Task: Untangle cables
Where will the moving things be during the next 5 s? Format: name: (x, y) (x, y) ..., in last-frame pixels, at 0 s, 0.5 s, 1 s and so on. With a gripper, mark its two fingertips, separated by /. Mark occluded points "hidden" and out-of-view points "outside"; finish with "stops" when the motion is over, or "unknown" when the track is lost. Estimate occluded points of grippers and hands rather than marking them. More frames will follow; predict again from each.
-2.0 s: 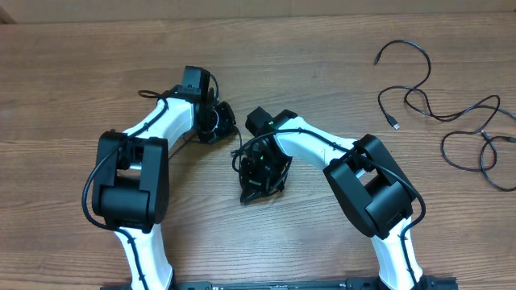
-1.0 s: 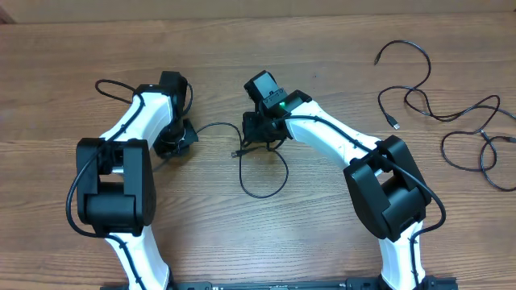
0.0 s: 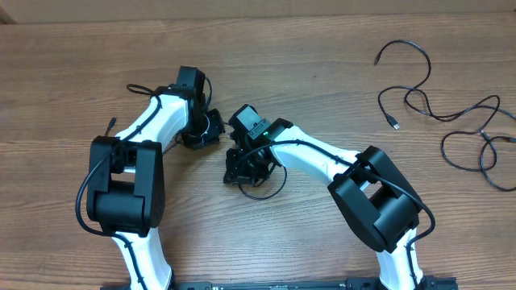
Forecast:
thin black USB cable: (219, 155) (217, 154) (215, 154) (217, 156) (225, 152) (236, 139) (240, 139) (240, 139) (239, 138) (239, 138) (310, 115)
robot's left gripper: (217, 142)/(217, 142) (180, 141)/(185, 138) (154, 153)/(185, 139) (153, 138)/(187, 122) (154, 130)/(187, 114) stops
robot's right gripper: (227, 182)/(232, 182) (224, 127)/(228, 125) (225, 130)/(232, 122) (232, 129)/(232, 129) (241, 117)/(241, 117) (264, 98)/(264, 98) (296, 79)/(306, 76) (267, 101)/(292, 97) (258, 119)/(279, 120) (258, 112)/(258, 112) (277, 88)/(277, 88)

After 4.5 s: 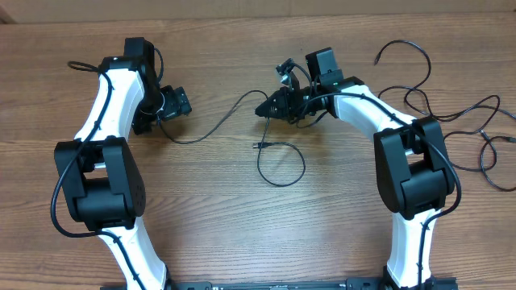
thin black USB cable: (239, 138) (310, 115) (382, 92) (395, 108) (400, 111) (419, 113) (432, 114) stops
robot's right gripper: (258, 112)/(258, 112) (277, 88)/(277, 88) (366, 37)/(366, 37) (401, 69)/(401, 69) (433, 94)/(433, 94) (465, 108)/(466, 108) (503, 125)/(513, 134) (490, 107)/outside (489, 93)/(514, 123) stops

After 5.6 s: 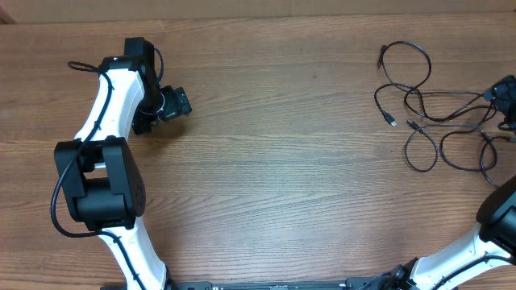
robot's right gripper: (489, 93)/(514, 122) (489, 92)/(514, 122) outside (419, 30)/(459, 47) (368, 92)/(404, 104) (352, 168)/(388, 178) (356, 202)/(392, 212) (357, 162)/(392, 167) (358, 173)/(392, 176) (368, 163)/(407, 163) (366, 166)/(409, 158)

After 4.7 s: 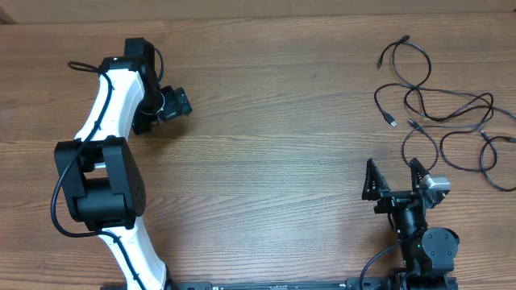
robot's left gripper: (153, 130)/(186, 114) (153, 130)/(186, 114) (153, 130)/(186, 114) (153, 130)/(186, 114) (153, 130)/(186, 114) (157, 128)/(191, 114) (186, 102)/(227, 94) (183, 93)/(226, 88) (196, 123)/(232, 123) (175, 166)/(210, 161) (163, 187)/(198, 179)

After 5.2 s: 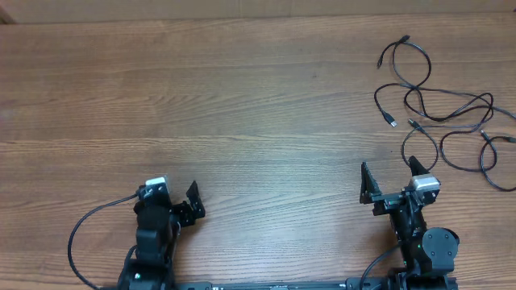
robot's left gripper: (158, 192)/(194, 184) (138, 174)/(180, 170) (132, 172)/(176, 169) stops

